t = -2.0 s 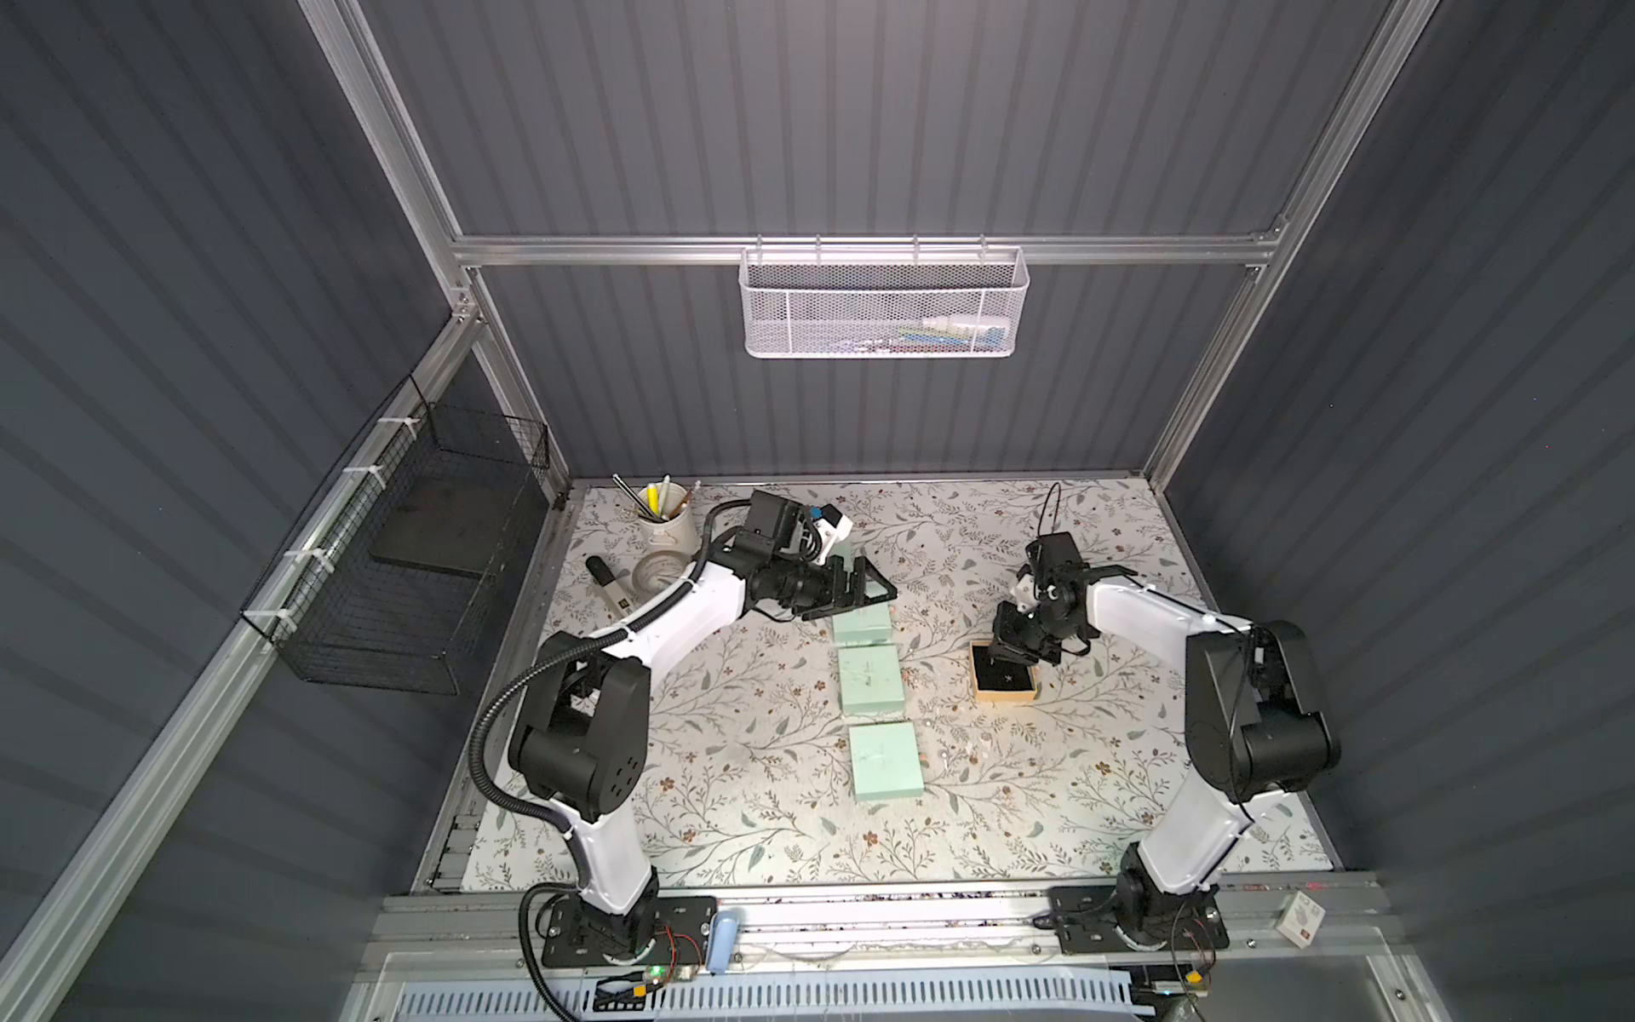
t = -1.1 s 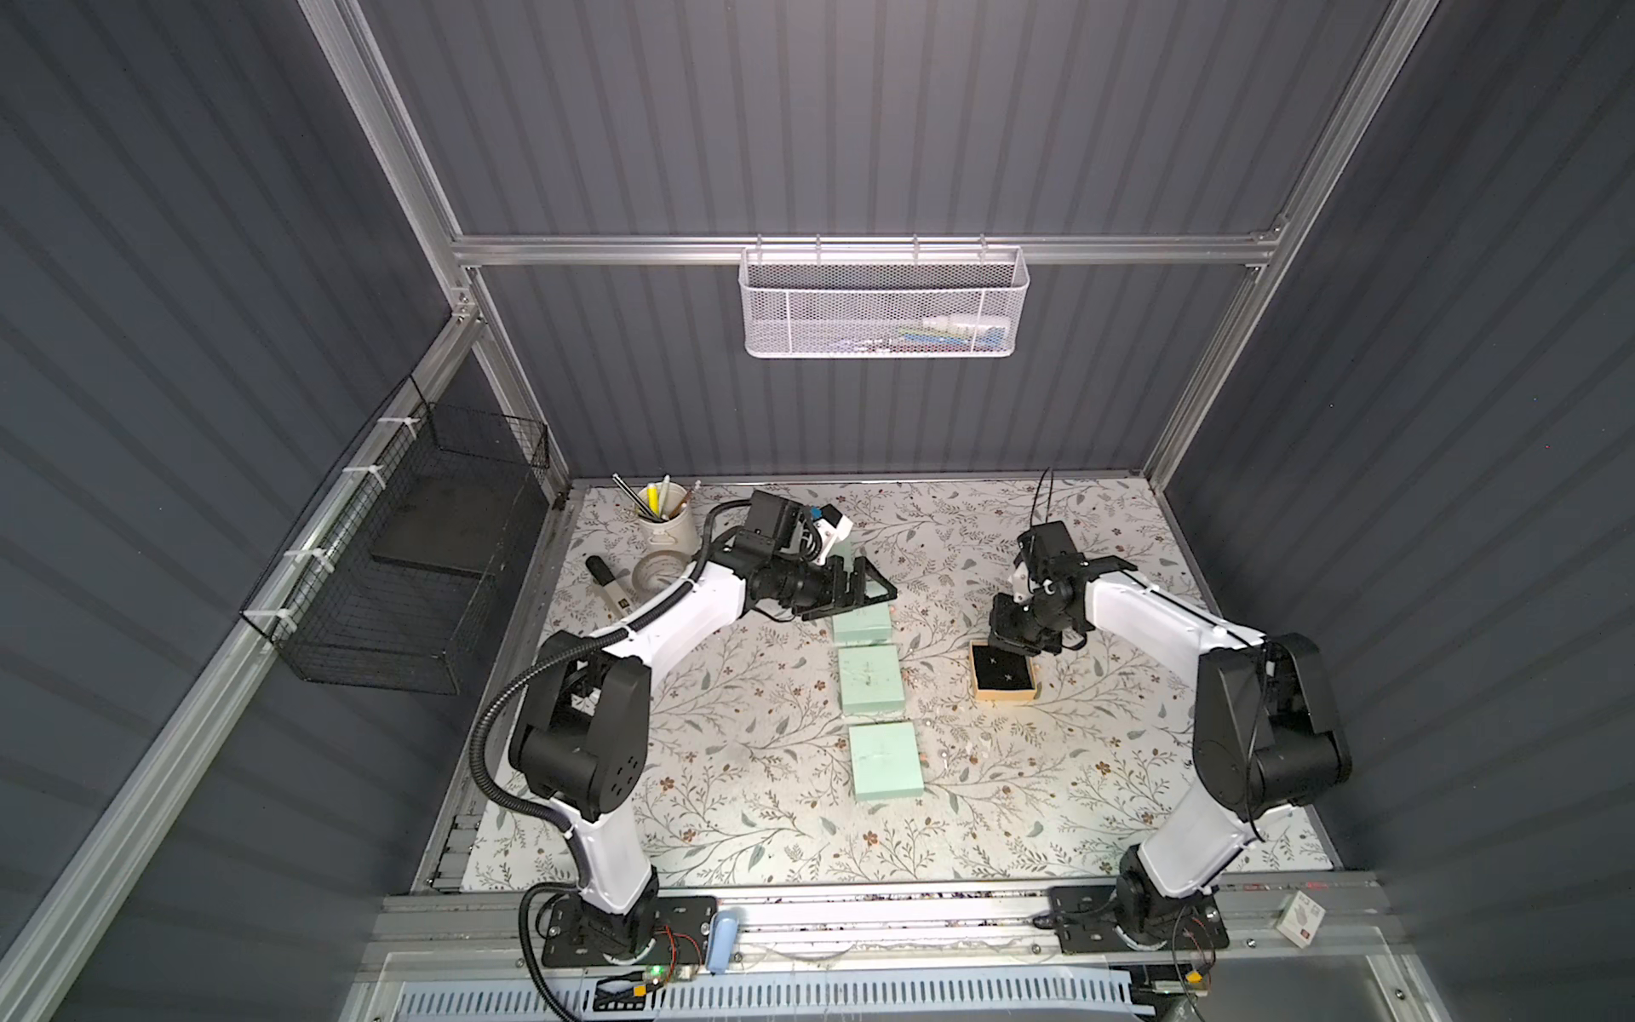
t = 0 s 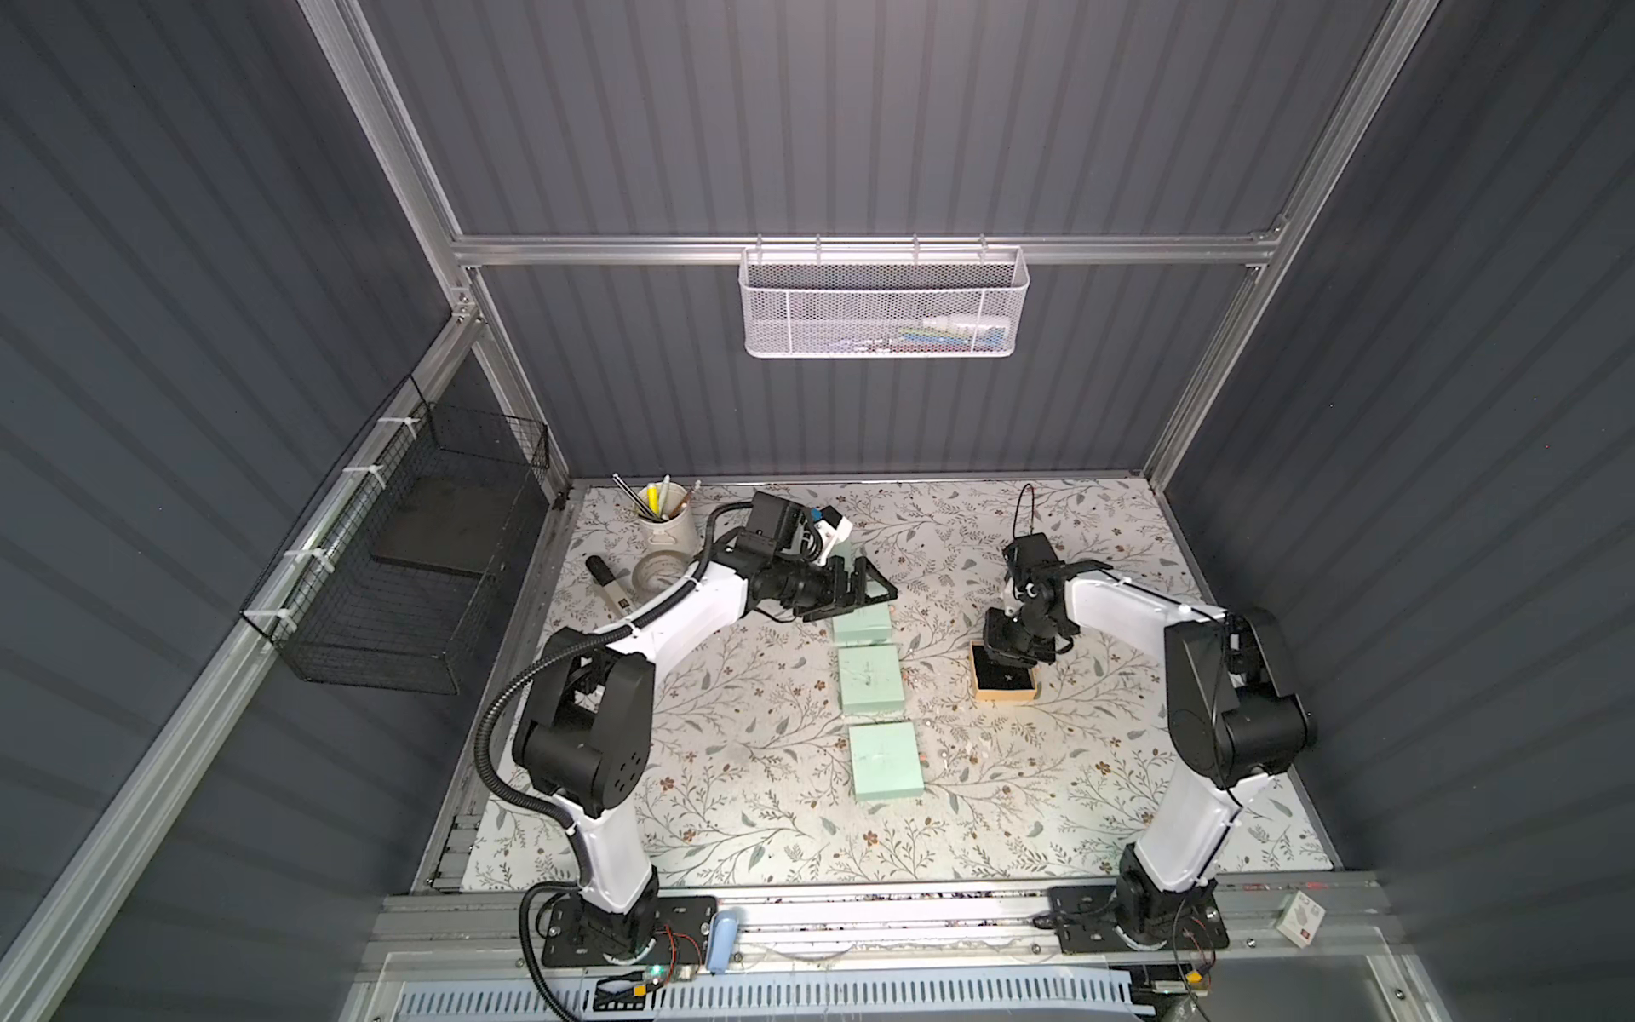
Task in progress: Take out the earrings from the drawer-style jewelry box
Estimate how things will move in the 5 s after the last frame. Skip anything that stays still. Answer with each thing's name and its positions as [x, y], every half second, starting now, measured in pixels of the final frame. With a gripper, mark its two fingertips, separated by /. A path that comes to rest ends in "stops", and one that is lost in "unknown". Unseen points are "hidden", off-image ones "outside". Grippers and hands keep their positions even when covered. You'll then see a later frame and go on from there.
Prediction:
right gripper: [984, 657]/[991, 664] [978, 657]/[989, 664] [976, 654]/[986, 662] [976, 654]/[986, 662] [978, 656]/[986, 662] [978, 657]/[985, 661] [978, 657]/[984, 660] [977, 647]/[982, 650] [956, 611]/[961, 613] [930, 585]/[935, 588] [930, 585]/[935, 588]

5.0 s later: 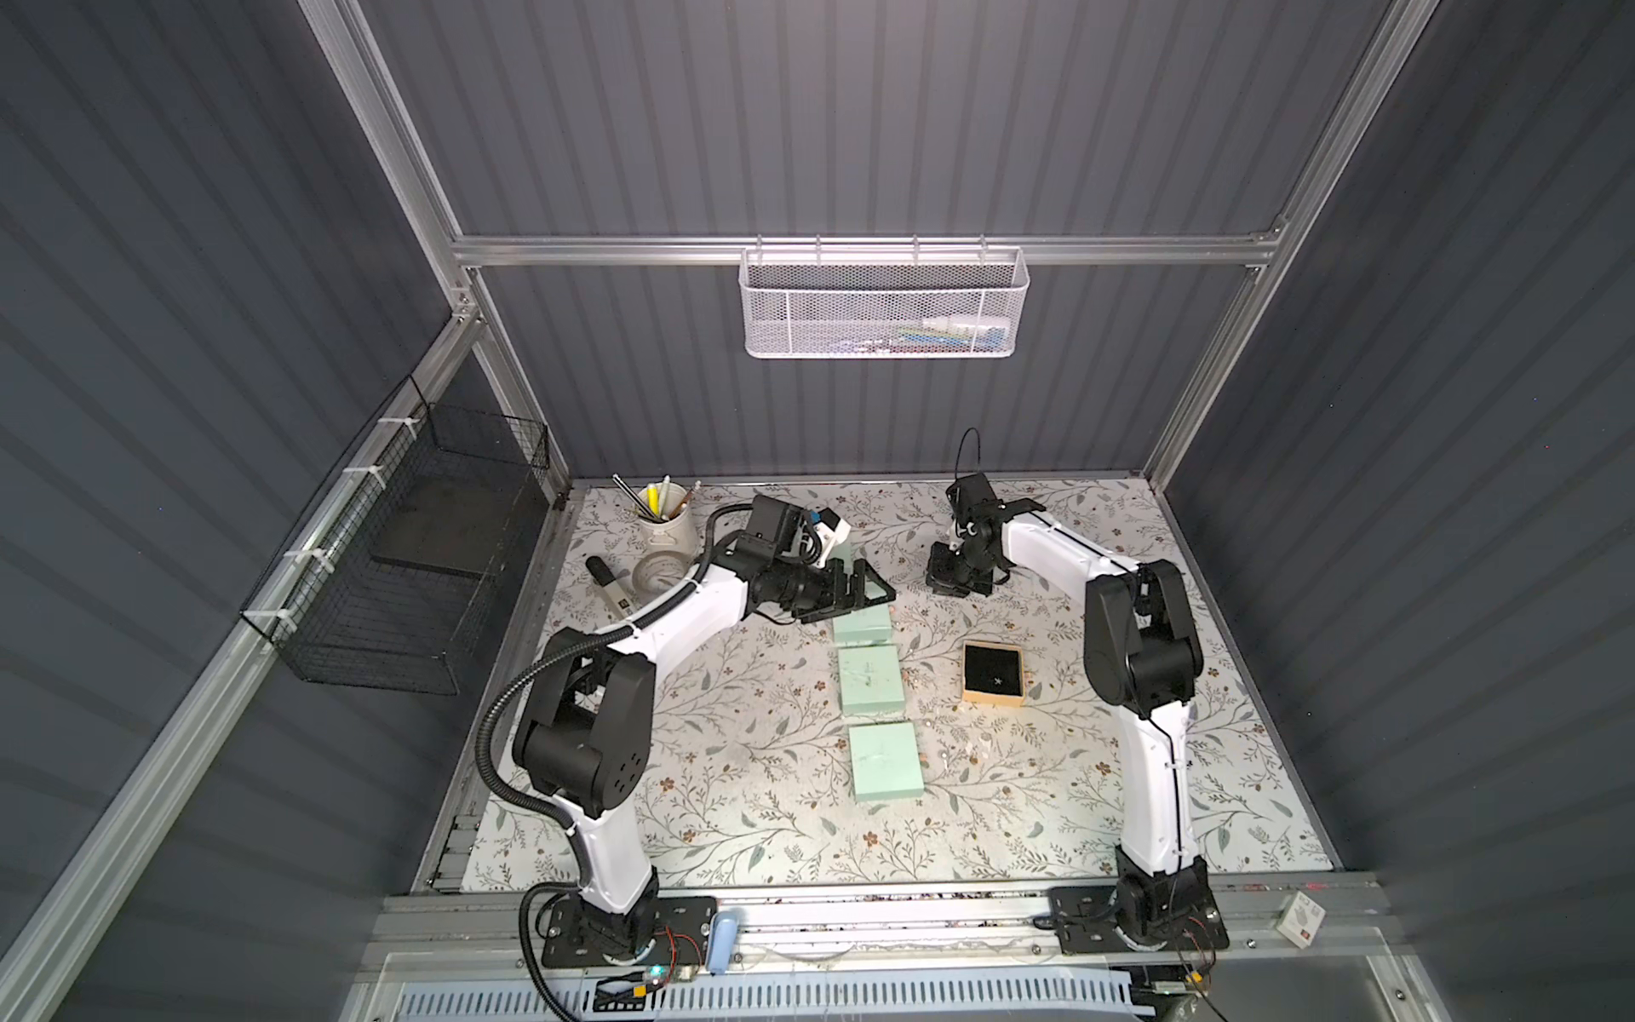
left gripper: [897, 595]/[897, 590] [897, 595]/[897, 590] [897, 595]/[897, 590] [914, 608]/[914, 603] [943, 629]/[943, 624] [957, 636]/[958, 631] [978, 652]/[982, 647] [978, 654]/[983, 648] [976, 660]/[982, 655] stops
right gripper: [930, 585]/[935, 588] [930, 590]/[938, 598] [937, 586]/[944, 593] [989, 634]/[996, 642] [995, 675]/[1003, 682] stops

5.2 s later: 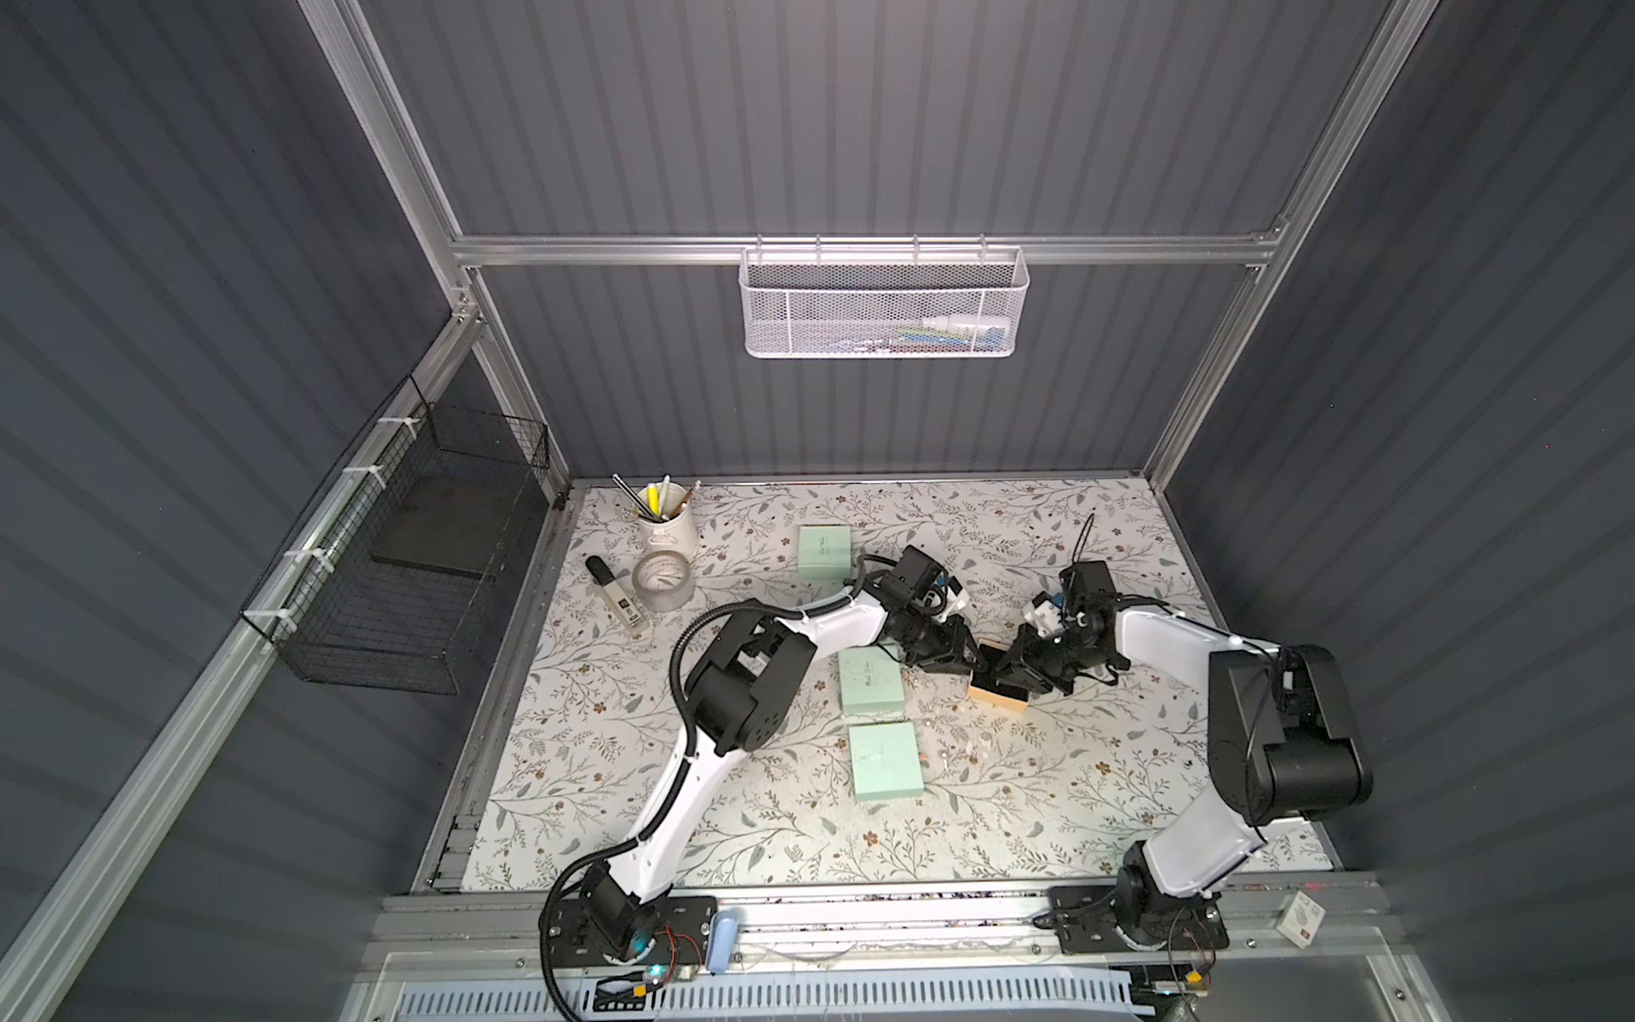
left gripper: [973, 672]/[978, 667] [973, 672]/[978, 667] [973, 672]/[978, 667] [977, 666]/[982, 661] [985, 634]/[987, 629] [935, 588]/[935, 583] [881, 569]/[881, 564] [880, 574]/[880, 569] [871, 570]/[871, 565] stops
right gripper: [1001, 675]/[1007, 682] [1004, 677]/[1009, 682] [1007, 677]/[1009, 682] [1004, 661]/[1006, 666] [997, 632]/[1000, 637] [974, 614]/[976, 619] [944, 619]/[947, 624] [943, 619]/[948, 624] [971, 595]/[976, 603] [1024, 665]/[1034, 675] [1026, 671]/[1034, 678]

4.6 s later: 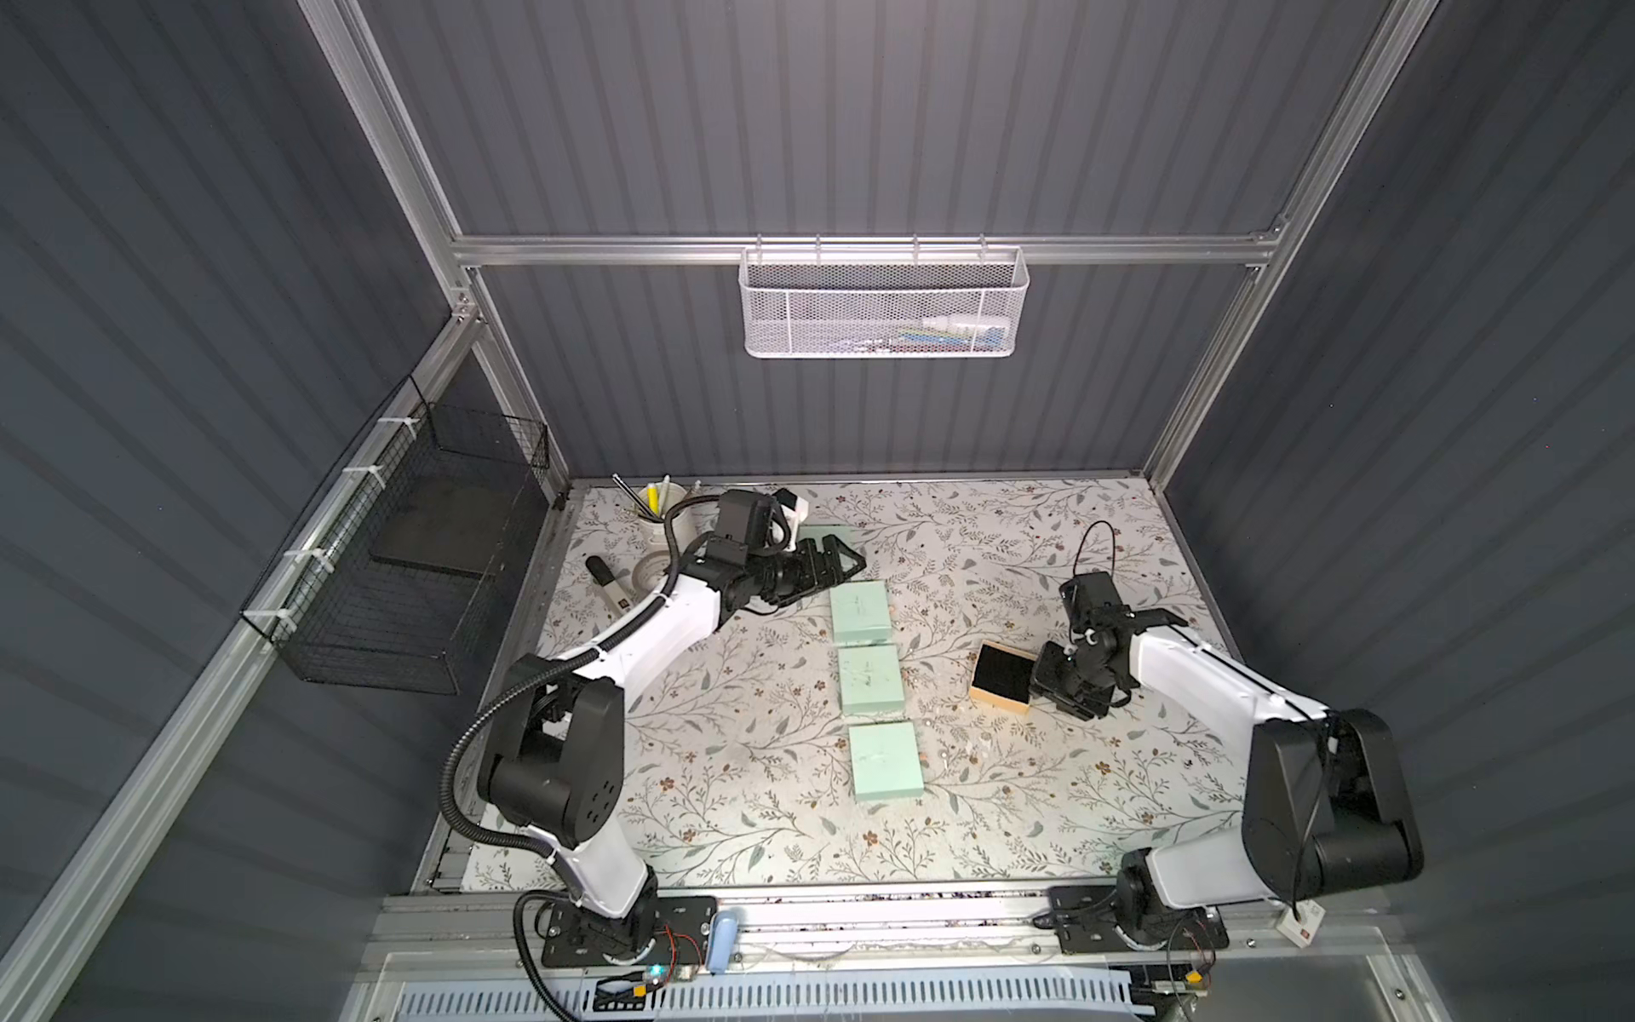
tan drawer with black lining: [1004, 677] [1007, 677] [999, 637] [986, 593] [946, 544] [927, 545] [917, 548] [925, 553] stops
mint green box sleeve: [825, 552] [825, 552] [825, 552] [825, 552] [826, 552] [842, 552] [860, 552] [868, 552] [876, 554] stops
left gripper: [866, 565]/[866, 560] [866, 565]/[866, 560] [842, 546]/[842, 540] [826, 535]/[826, 528] [844, 546]/[841, 541] [860, 540]/[859, 535] [875, 538]/[875, 533] [883, 535]/[880, 530] [889, 538]/[888, 533] stops
right gripper: [1030, 680]/[1040, 690] [1024, 669]/[1032, 675] [1019, 635]/[1026, 640] [1005, 595]/[1013, 600] [962, 541]/[969, 546] [942, 540]/[950, 545] stops

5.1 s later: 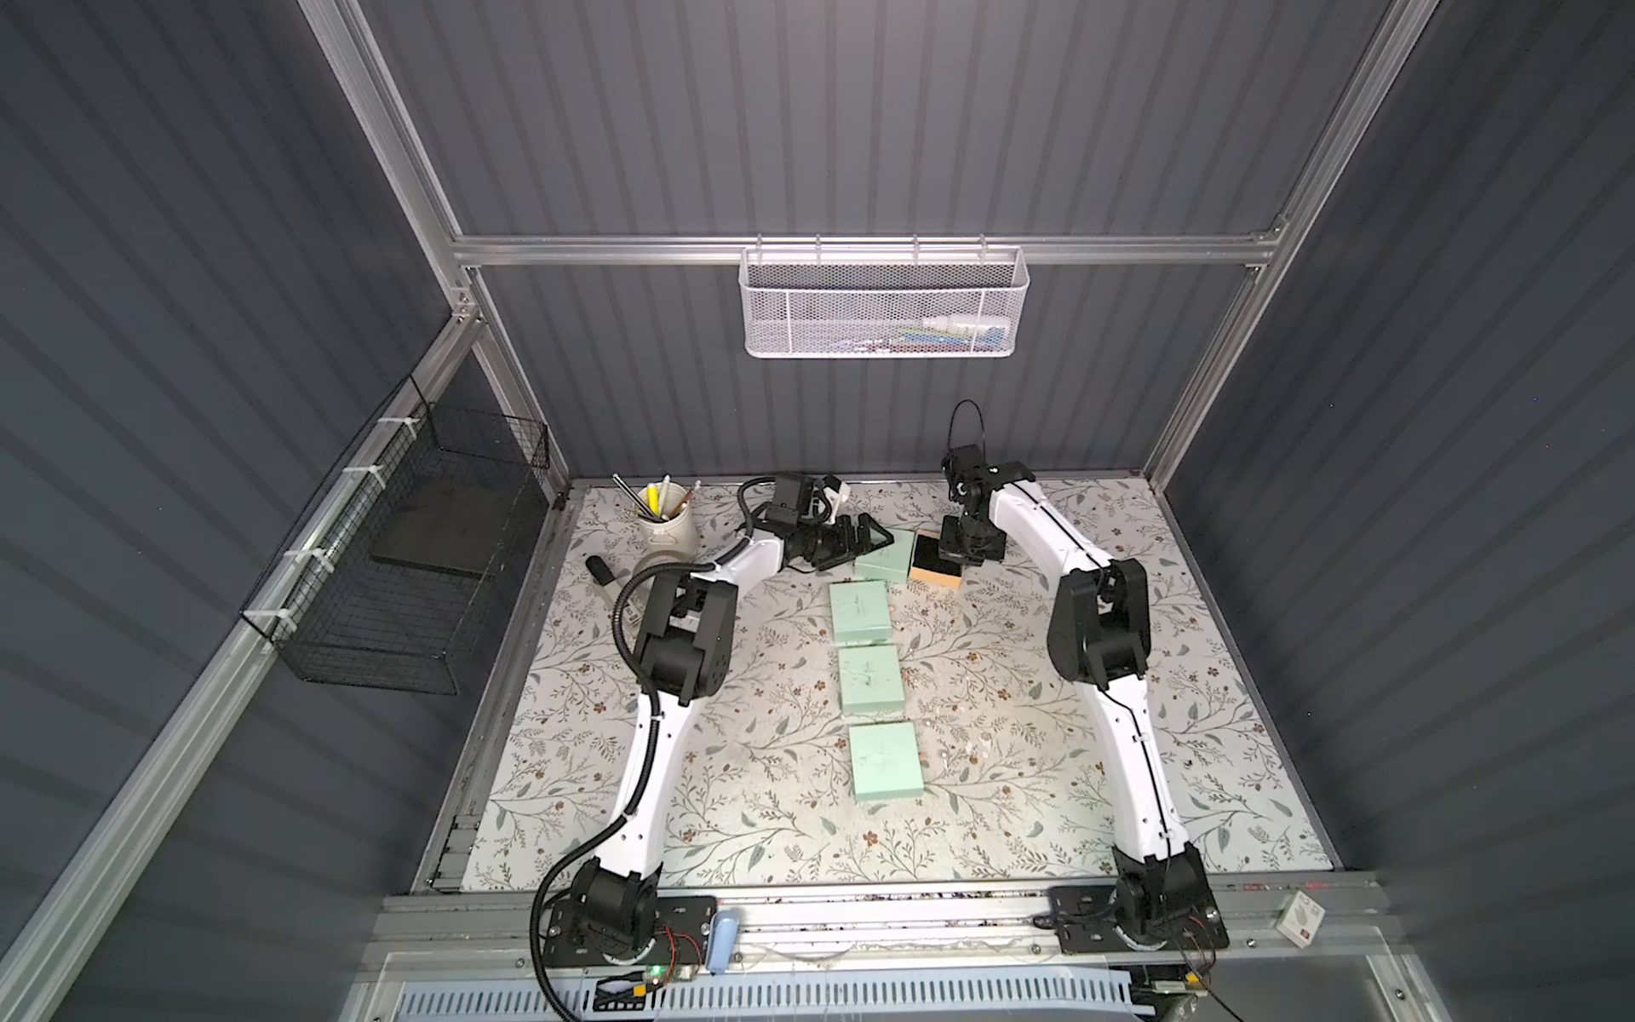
mint green box sleeve: [884, 557] [889, 557] [894, 557] [899, 557] [901, 559] [916, 562] stops
left gripper: [894, 542]/[894, 537] [899, 542]/[896, 537] [902, 544]/[902, 539] [907, 542]/[904, 537] [911, 542]/[909, 537] [914, 542]/[914, 537] [915, 542]/[915, 537] [920, 542]/[920, 537] [927, 542]/[927, 537] [925, 543]/[923, 538] [916, 546]/[915, 541]
right gripper: [940, 549]/[948, 554] [940, 552]/[948, 557] [940, 552]/[948, 557] [938, 552]/[948, 560] [933, 545]/[939, 566] [941, 544]/[952, 573] [945, 550]/[968, 581] [935, 552]/[962, 584] [925, 544]/[955, 577] [922, 538]/[955, 568] [921, 532]/[958, 558]

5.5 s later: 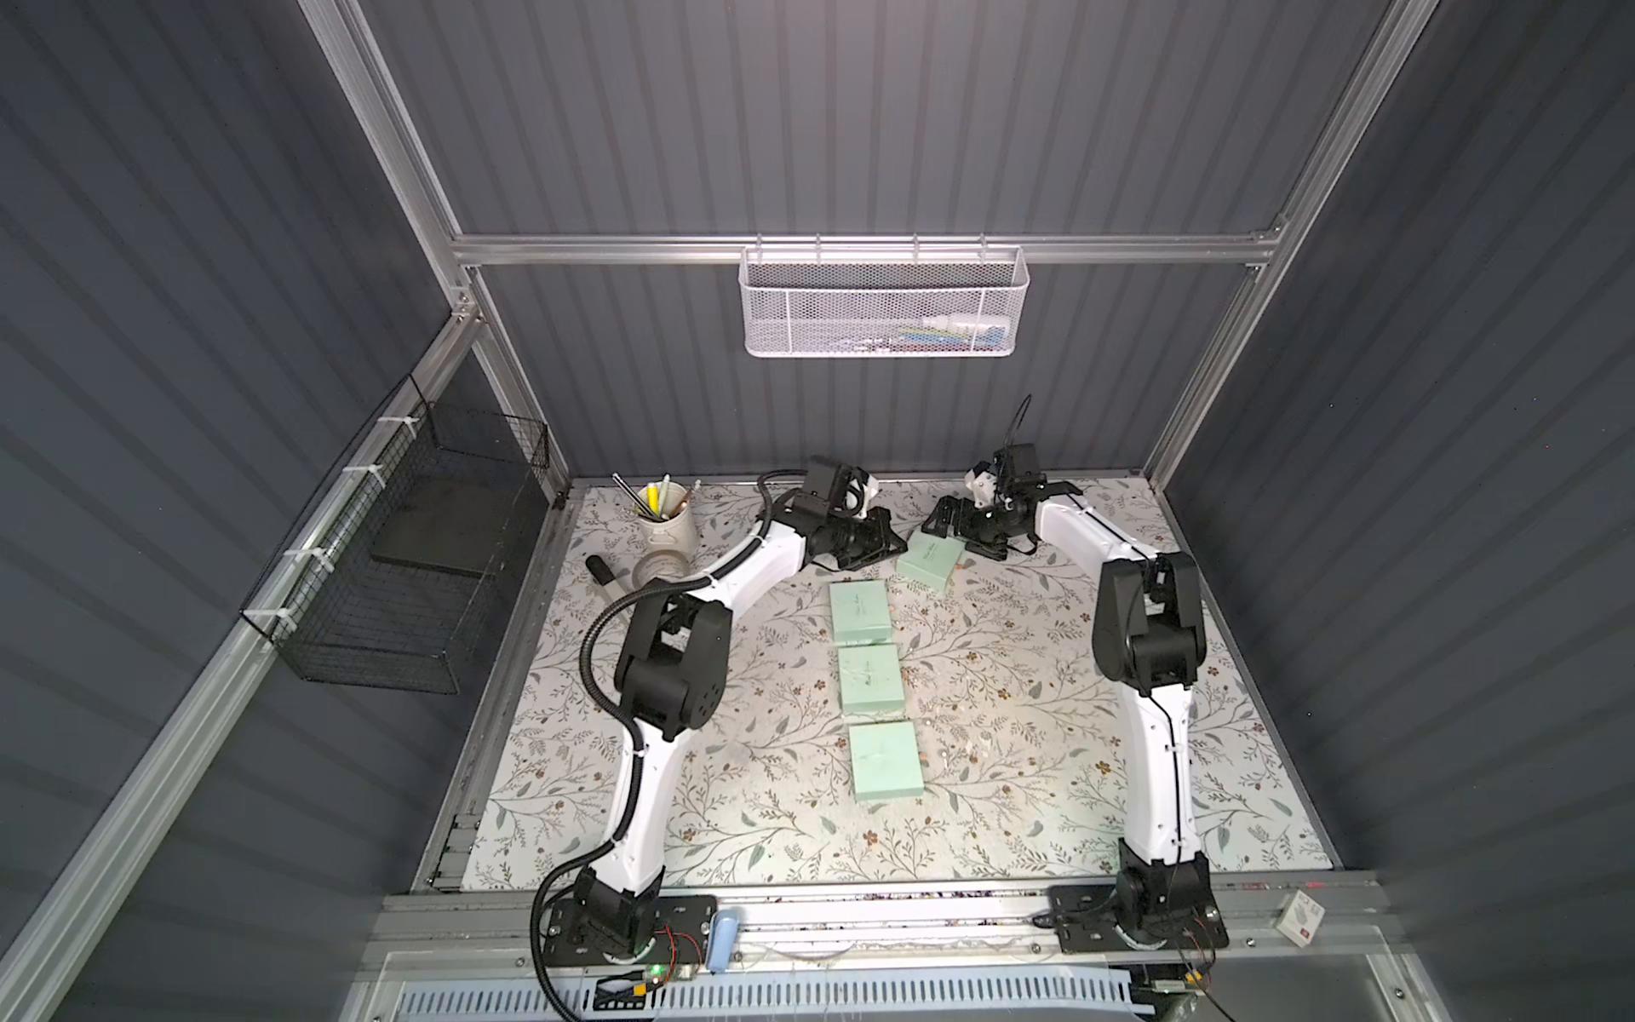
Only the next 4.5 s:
tan drawer with black lining: [930, 560] [931, 560] [932, 558] [941, 552] [957, 557] [973, 573] [986, 594] stops
mint green box sleeve: [930, 560] [931, 560] [932, 558] [941, 550] [957, 554] [974, 571] [988, 592] stops
left gripper: [907, 549]/[907, 544] [914, 564]/[915, 558] [920, 575]/[922, 570] [923, 574]/[926, 569] [929, 570]/[932, 565] [939, 576]/[941, 571] [949, 584]/[949, 579] [943, 590]/[943, 585] [926, 594]/[926, 589] [917, 595]/[917, 590]
right gripper: [920, 526]/[961, 547] [922, 518]/[961, 541] [922, 516]/[961, 538] [929, 524]/[969, 550] [948, 540]/[985, 568] [963, 563]/[997, 595] [976, 577]/[1011, 613] [986, 575]/[1023, 615] stops

